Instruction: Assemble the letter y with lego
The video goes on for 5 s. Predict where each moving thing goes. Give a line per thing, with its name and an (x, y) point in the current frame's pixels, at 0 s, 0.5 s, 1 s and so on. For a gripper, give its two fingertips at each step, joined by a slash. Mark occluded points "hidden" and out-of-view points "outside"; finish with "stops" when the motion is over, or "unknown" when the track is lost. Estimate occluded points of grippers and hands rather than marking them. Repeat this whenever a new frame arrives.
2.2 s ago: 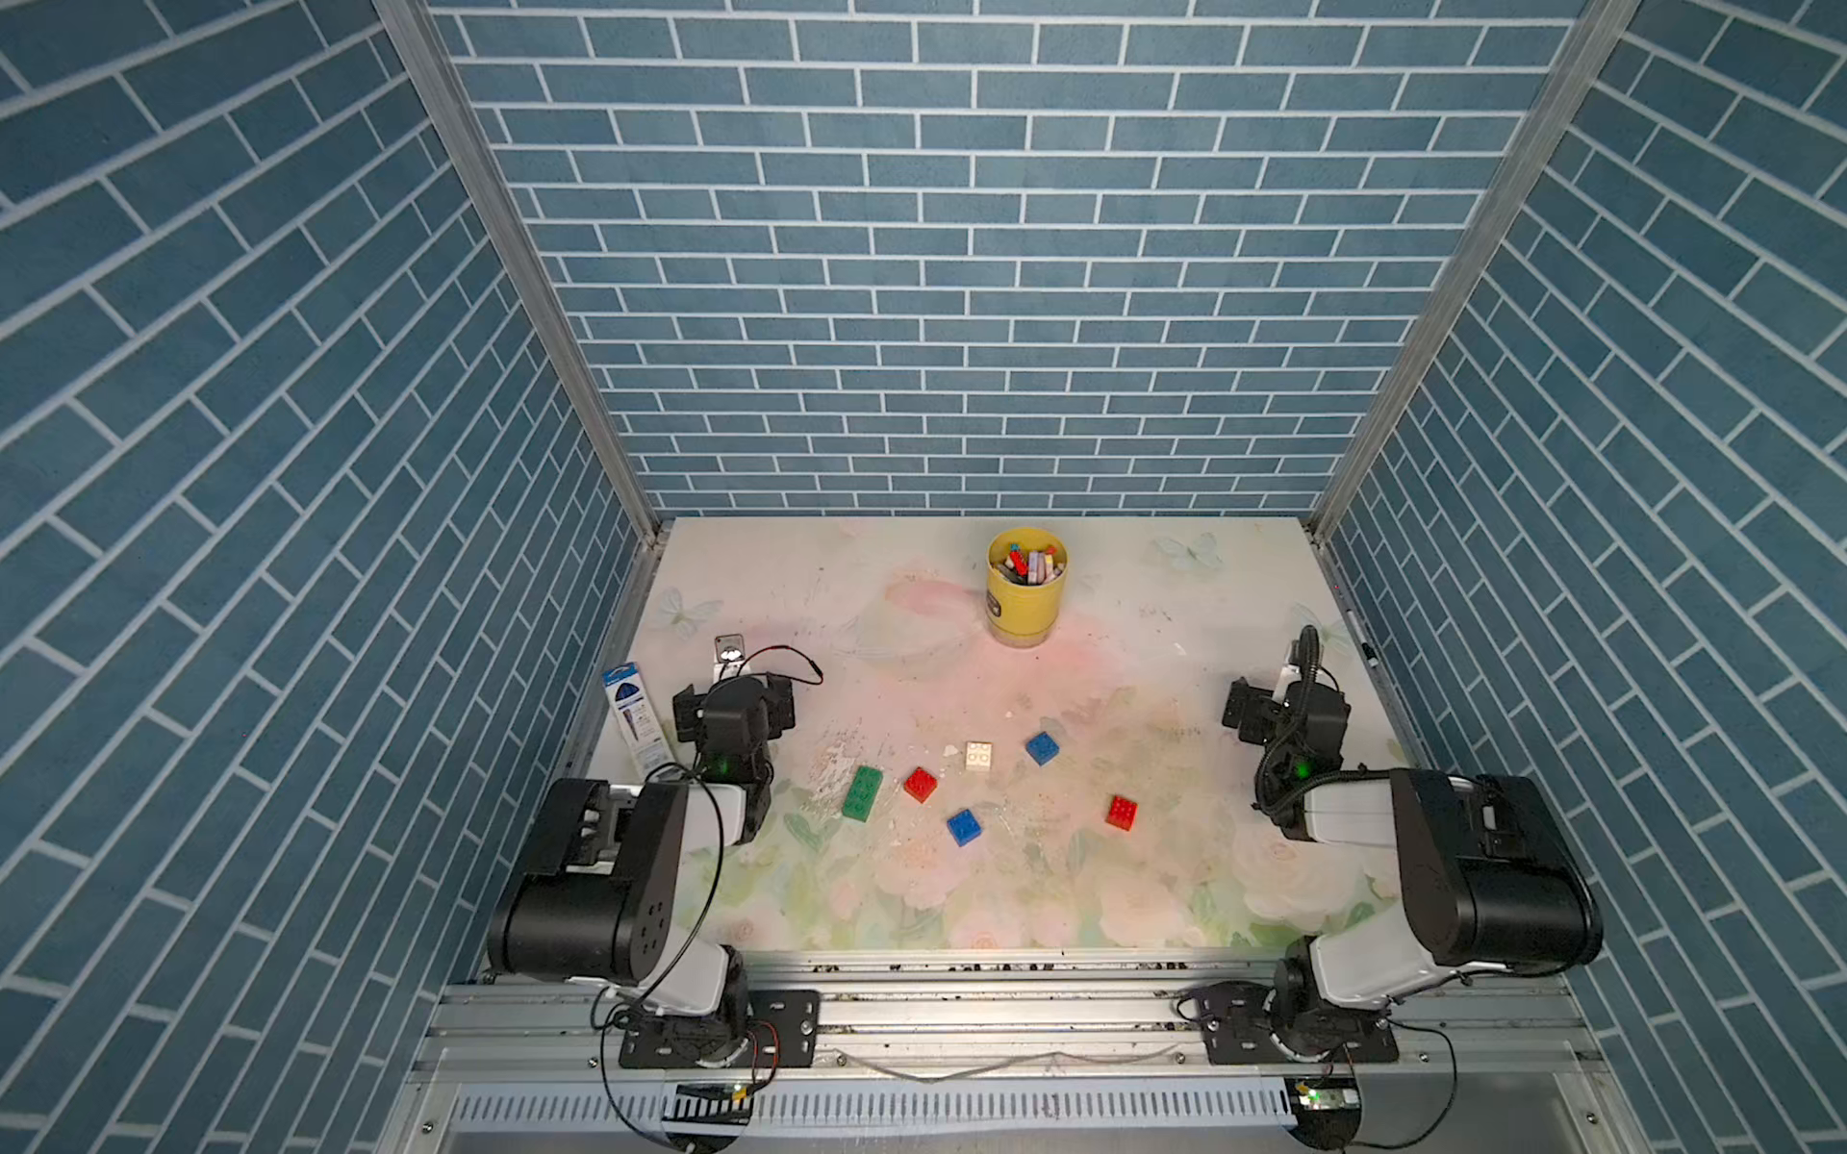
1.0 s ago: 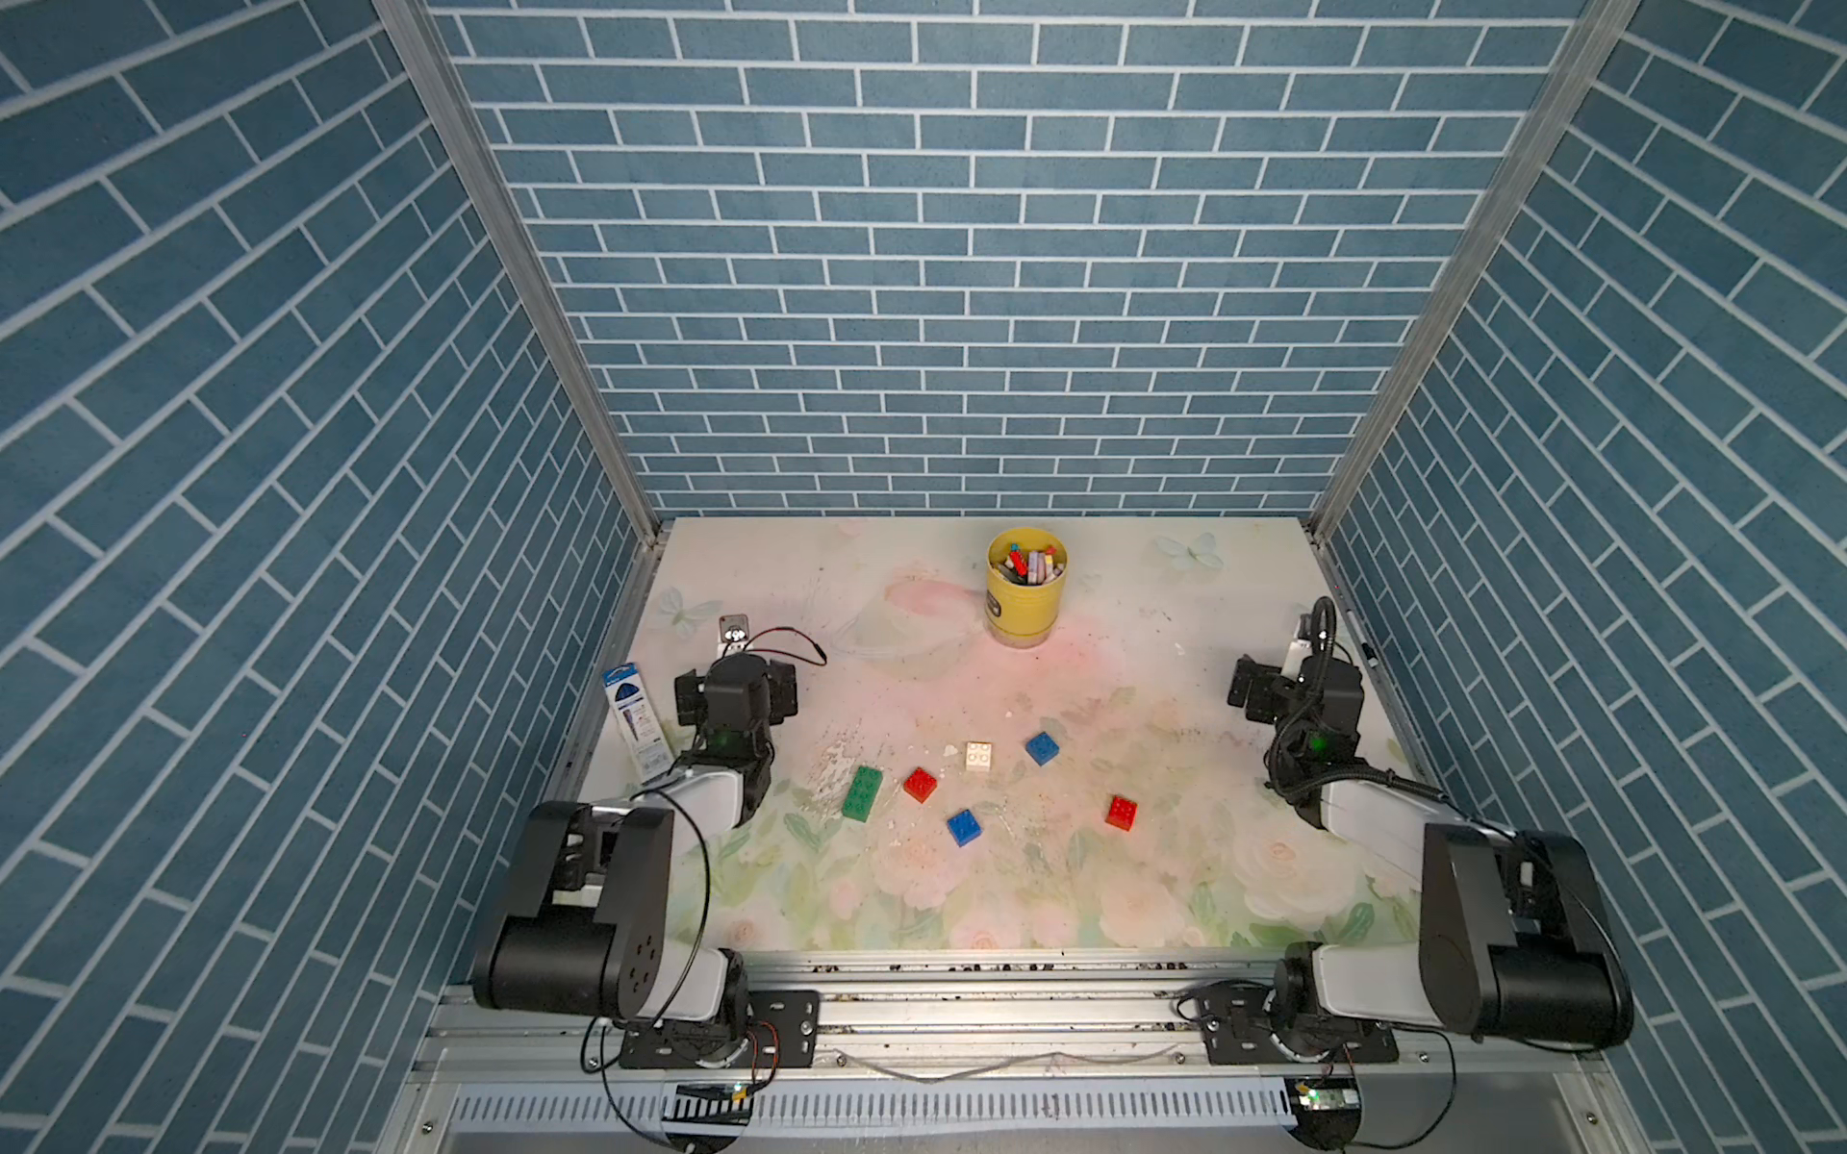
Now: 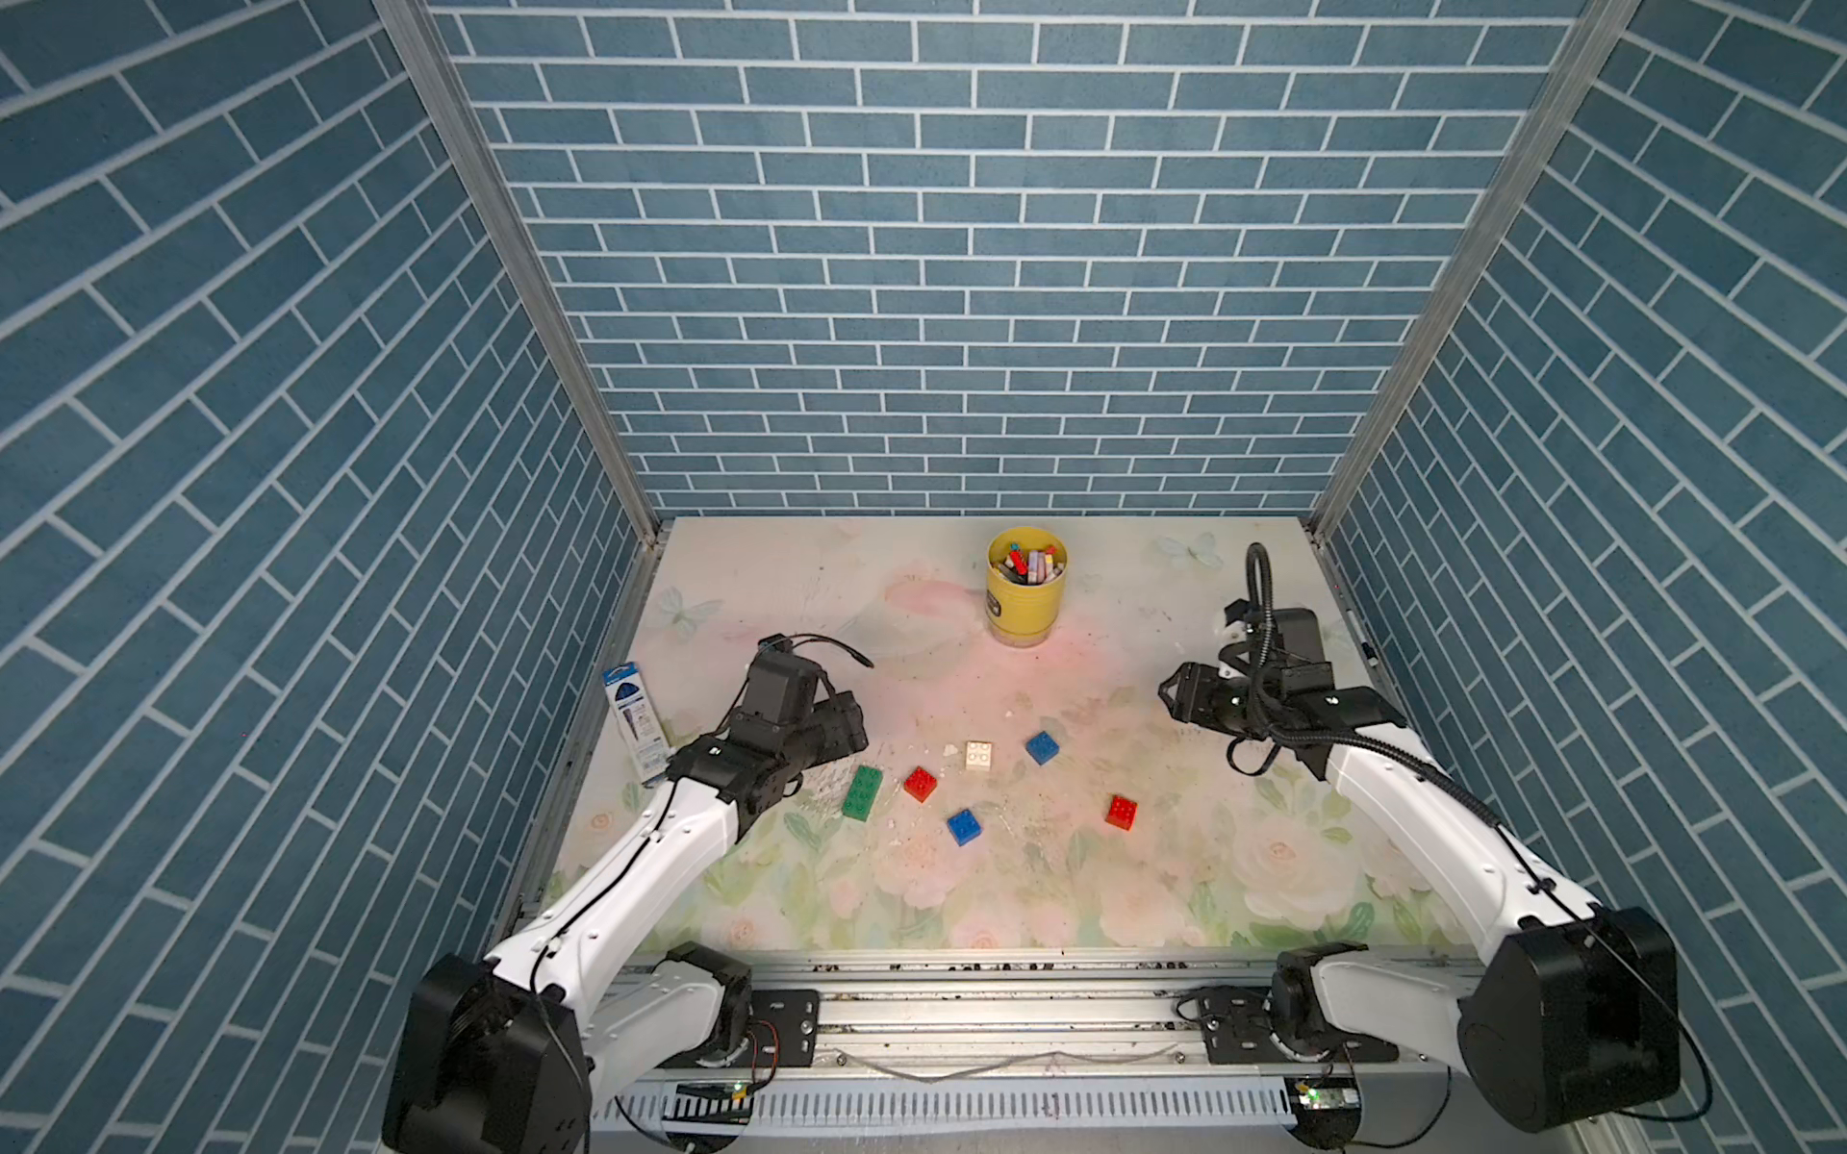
red square lego brick: (1120, 814) (1120, 814) (1120, 814) (1121, 819) (1120, 829) (1113, 842) (1108, 849) (1094, 814) (1072, 768) (1060, 750) (1056, 750)
robot's left gripper: (803, 730)/(859, 713) (824, 788)/(881, 772) (832, 802)/(890, 786) (838, 809)/(896, 793) (841, 810)/(899, 795) (845, 808)/(903, 794) (844, 809)/(903, 796) (847, 803)/(906, 790) (855, 798)/(914, 784) stops
robot's right gripper: (1162, 690)/(1198, 701) (1093, 751)/(1127, 751) (1089, 786)/(1135, 782) (1081, 817)/(1122, 811) (1087, 819)/(1136, 808) (1080, 842)/(1116, 834) (1091, 861)/(1118, 849) (1082, 819)/(1104, 810) (1061, 754)/(1081, 747) (1047, 752)/(1066, 744) (1044, 753)/(1062, 745)

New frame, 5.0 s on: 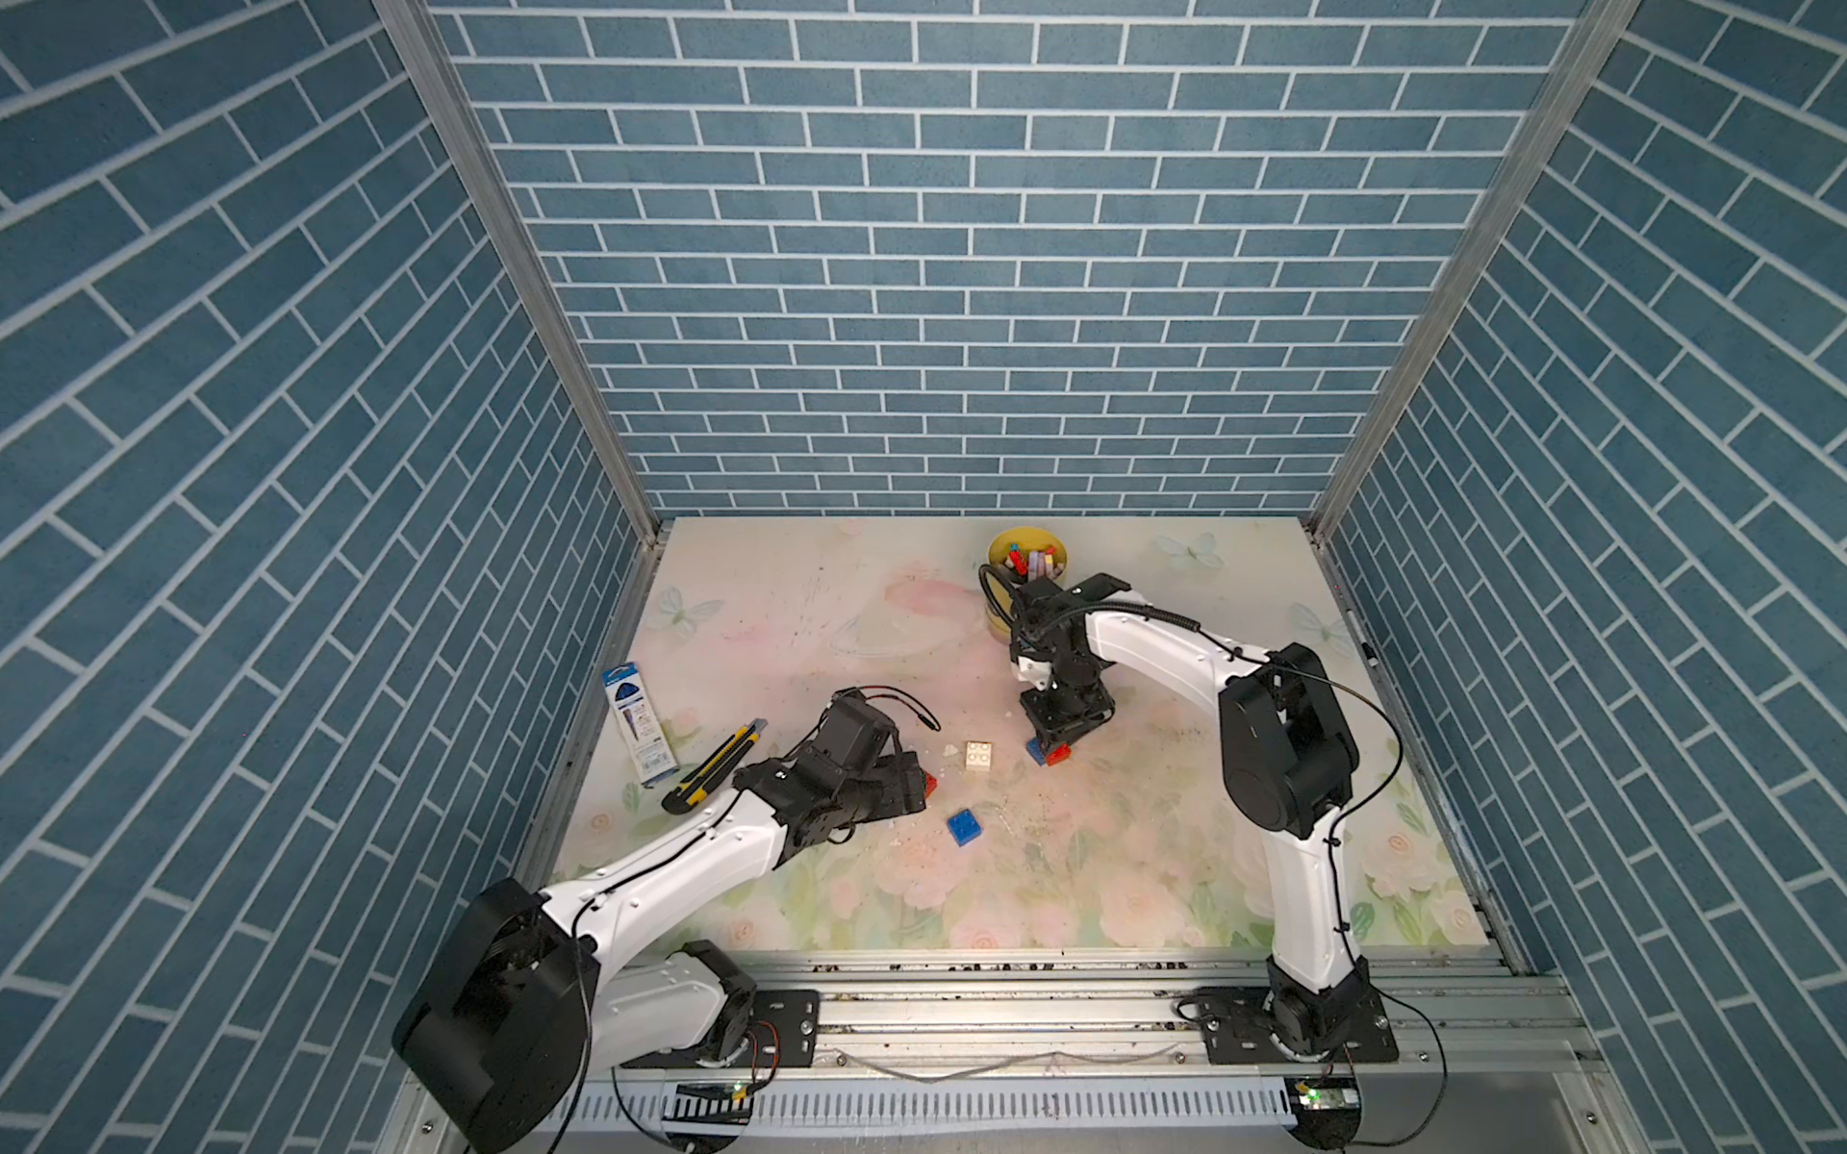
green rectangular lego brick: hidden hidden hidden hidden hidden hidden hidden (863, 795) (882, 798) (901, 798) (904, 795)
robot's left gripper: (867, 792)/(924, 781) (866, 794)/(923, 783) (865, 795)/(923, 784) (861, 798)/(920, 787) (859, 797)/(917, 785) (856, 799)/(915, 787) (829, 787)/(890, 775) (832, 780)/(887, 773) (853, 786)/(887, 783) (907, 784)/(932, 784) (900, 787)/(944, 794)

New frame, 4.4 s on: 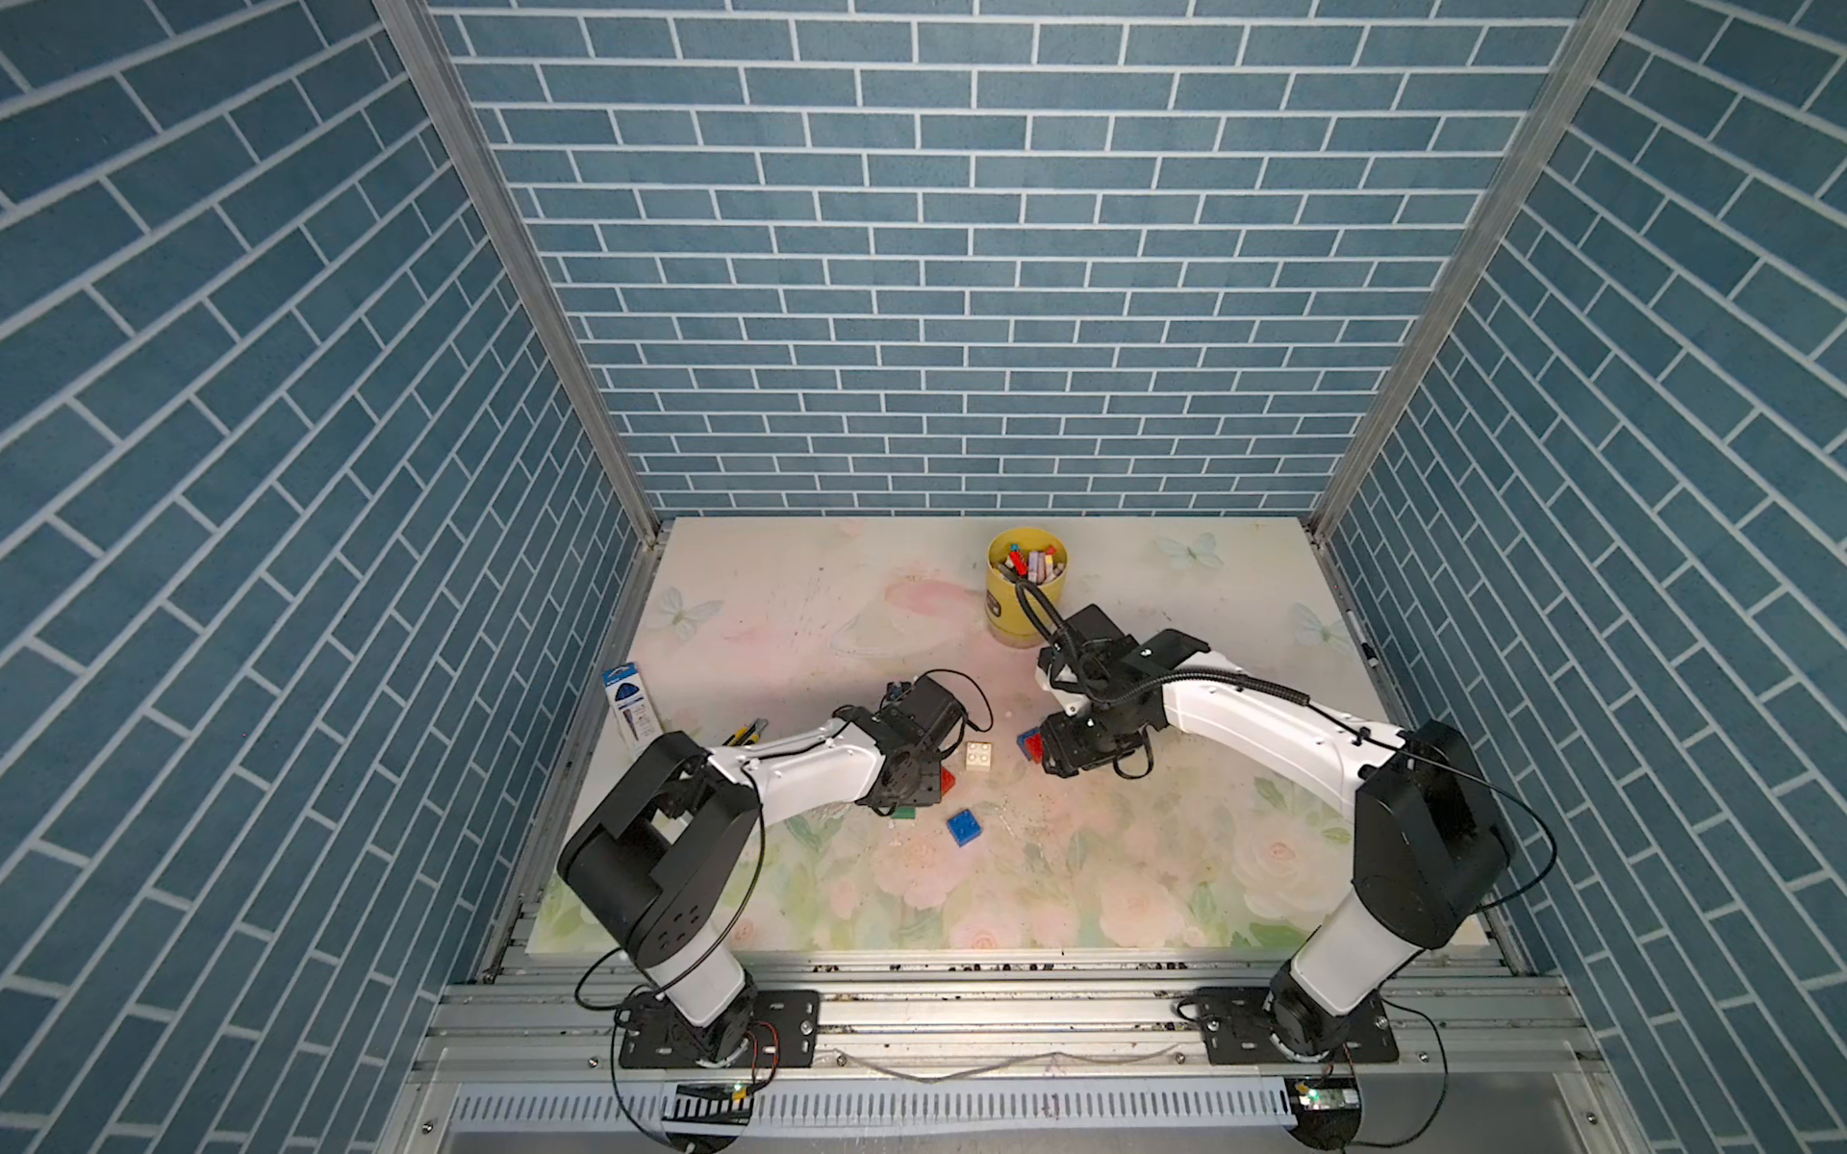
red square lego brick: (938, 779) (948, 779) (959, 779) (970, 779) (970, 779) (970, 779) hidden (970, 785) stops
robot's left gripper: (896, 787)/(921, 786) (906, 784)/(948, 791) (859, 809)/(904, 817) (849, 799)/(894, 805) (858, 788)/(906, 792) (823, 822)/(875, 815) (819, 832)/(870, 821) (820, 834)/(871, 823) (821, 835)/(872, 824) (821, 823)/(871, 811) (813, 803)/(858, 787)
robot's right gripper: (1045, 768)/(1077, 758) (1050, 769)/(1082, 758) (1049, 769)/(1081, 758) (1045, 769)/(1076, 759) (1014, 755)/(1045, 745) (973, 801)/(1005, 785) (956, 801)/(991, 782) (947, 783)/(972, 769) (955, 787)/(974, 776) (960, 791)/(977, 780) (977, 790)/(995, 779)

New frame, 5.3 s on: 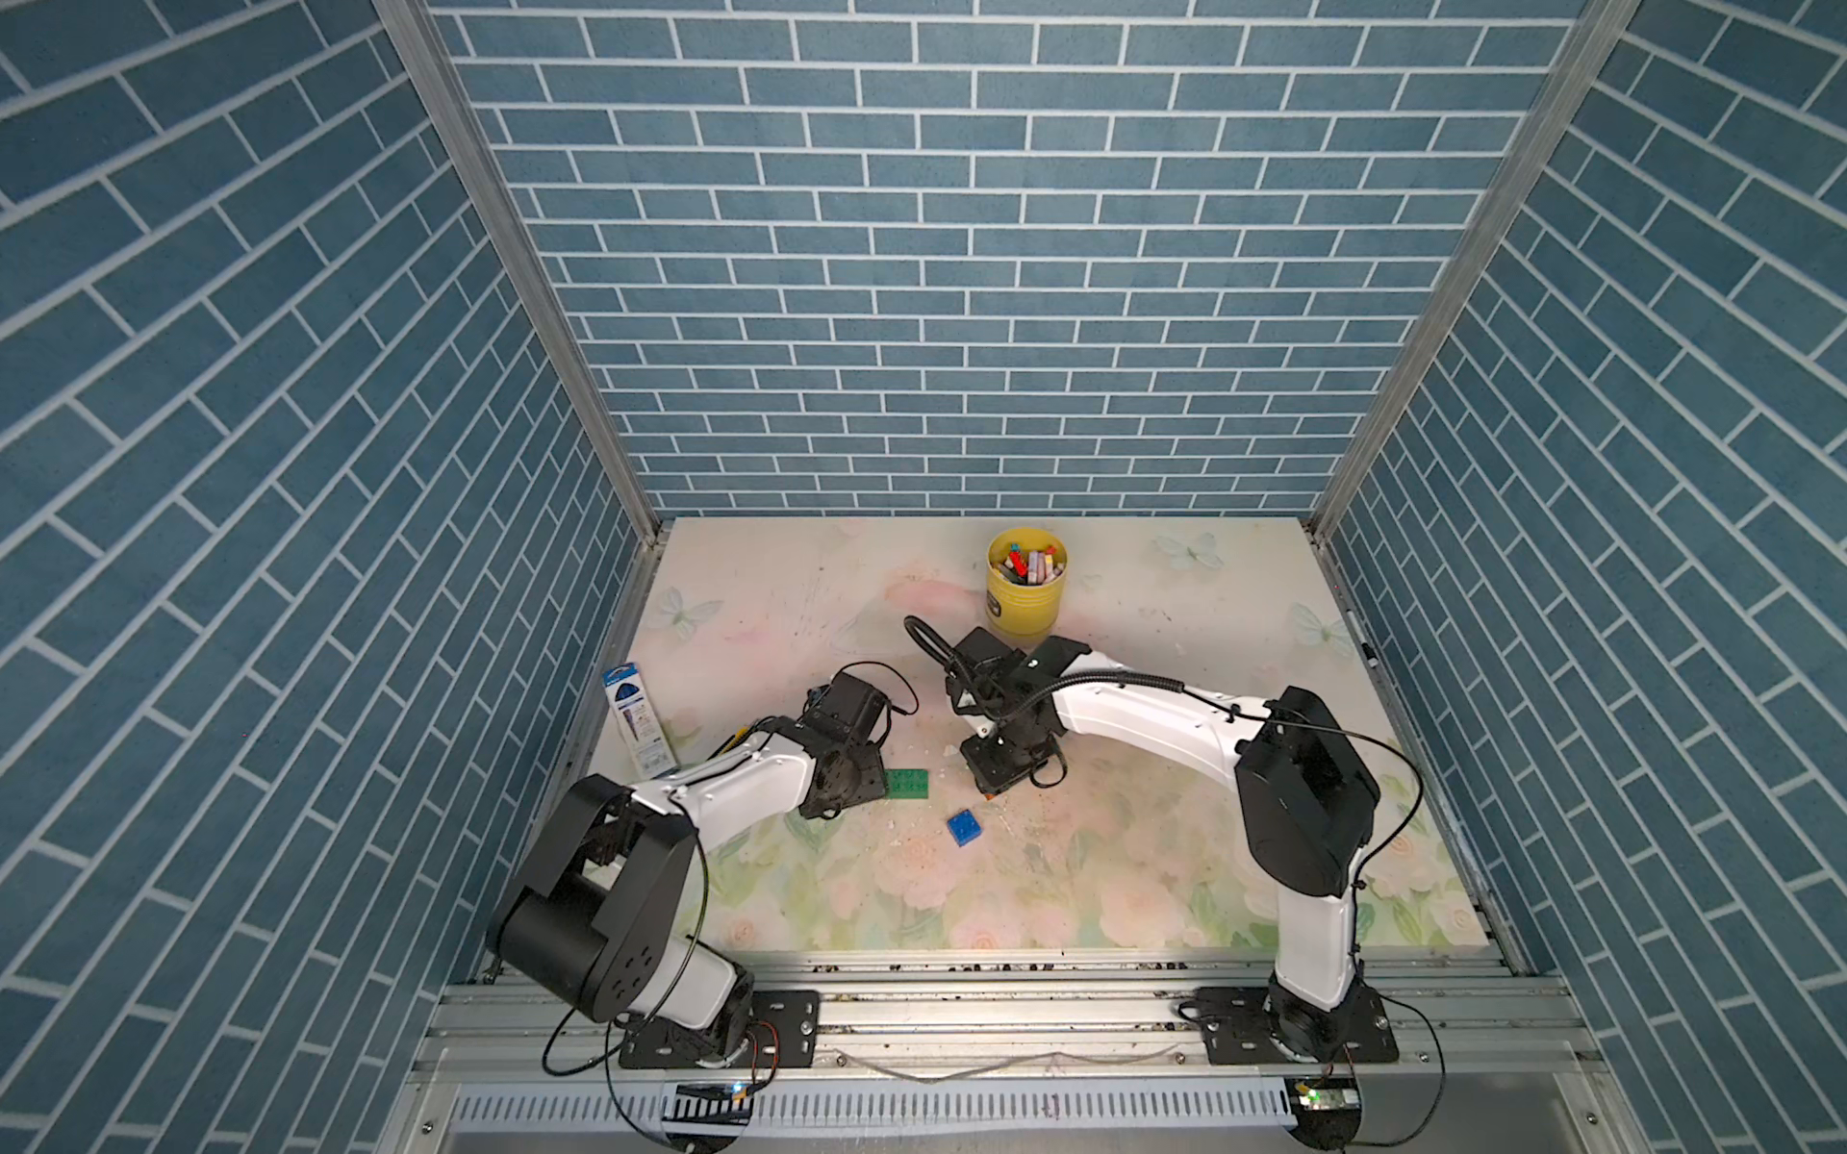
green rectangular lego brick: (903, 782) (934, 783) (961, 786) (975, 788) stops
robot's left gripper: (832, 793)/(874, 780) (870, 787)/(911, 778) (905, 792)/(947, 784) (902, 799)/(945, 791) (895, 804)/(938, 796) (877, 819)/(922, 812) (864, 827)/(910, 819) (849, 836)/(895, 828) stops

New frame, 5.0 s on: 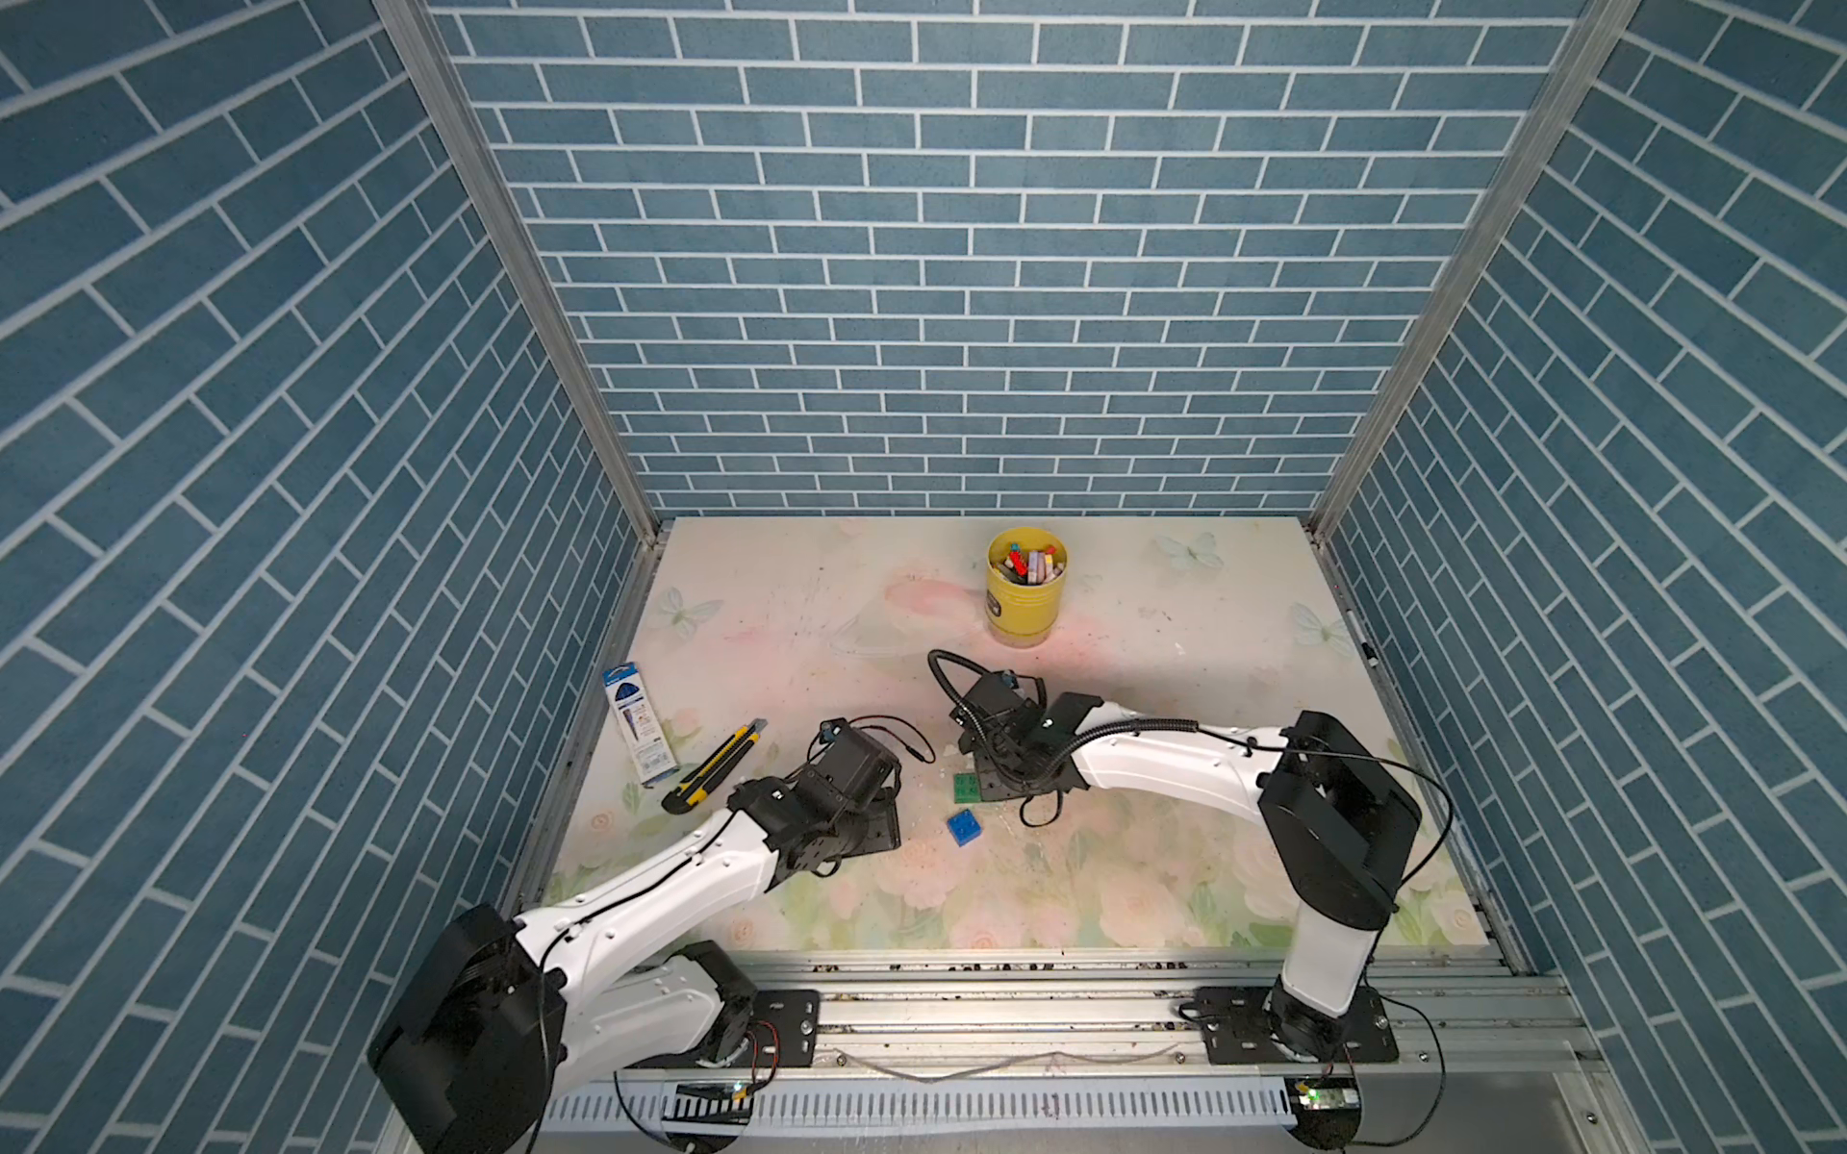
robot's left gripper: (847, 828)/(894, 819) (851, 826)/(898, 817) (852, 827)/(898, 817) (851, 826)/(898, 816) (851, 827)/(898, 817) (853, 827)/(899, 818) (897, 824)/(945, 822) (933, 823)/(988, 823) (927, 826)/(975, 826) (914, 819)/(957, 820) (924, 815)/(956, 814)
robot's right gripper: (997, 778)/(1019, 775) (990, 779)/(1012, 775) (996, 783)/(1019, 780) (997, 783)/(1019, 781) (1001, 782)/(1023, 780) (1001, 784)/(1039, 780) (1048, 781)/(1085, 779) (1081, 792)/(1117, 792) stops

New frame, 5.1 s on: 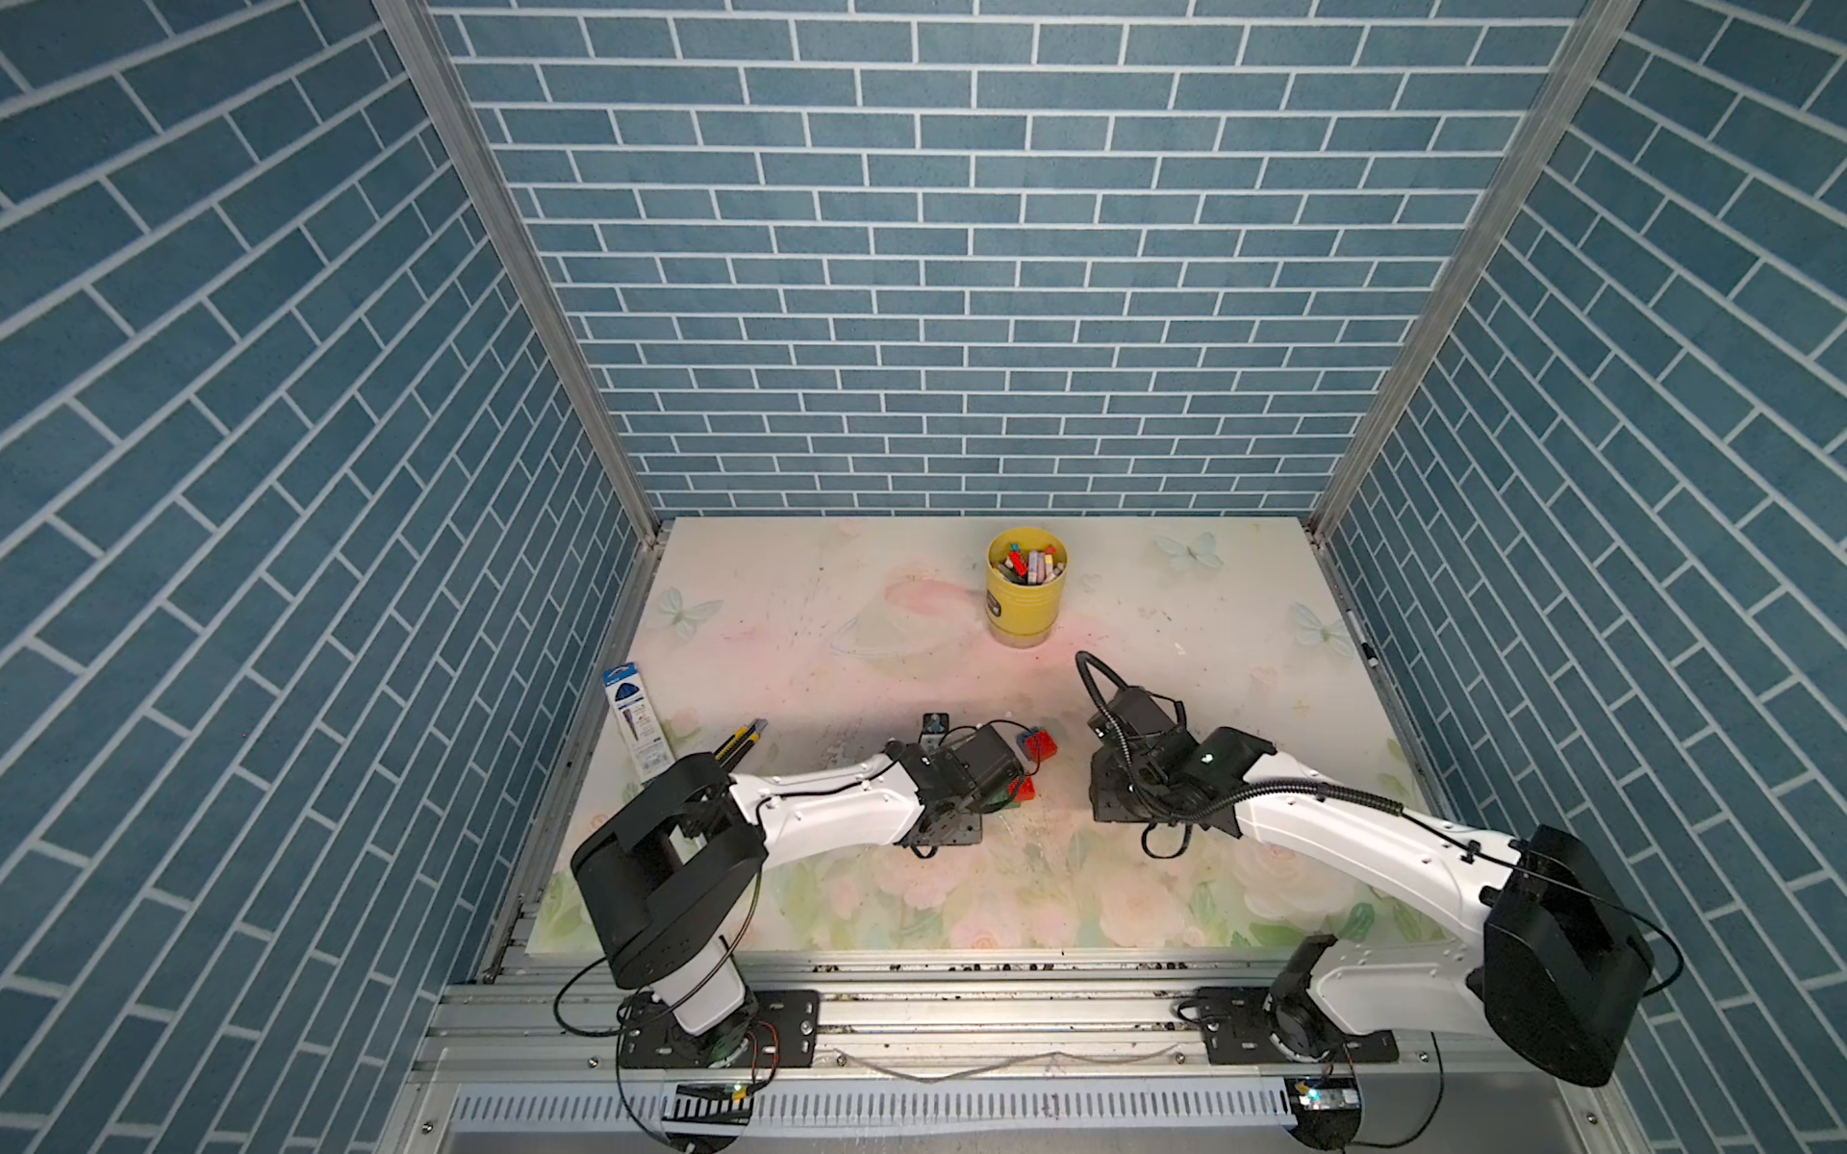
robot's left gripper: (926, 818)/(955, 818) (929, 818)/(953, 818) (961, 790)/(985, 789) stops
robot's right gripper: (1093, 793)/(1128, 794) (1094, 794)/(1129, 795) (1096, 790)/(1130, 792) (1101, 792)/(1135, 794) (1104, 792)/(1139, 793) (1109, 793)/(1145, 794) (1112, 790)/(1149, 792) (1117, 784)/(1154, 786) stops

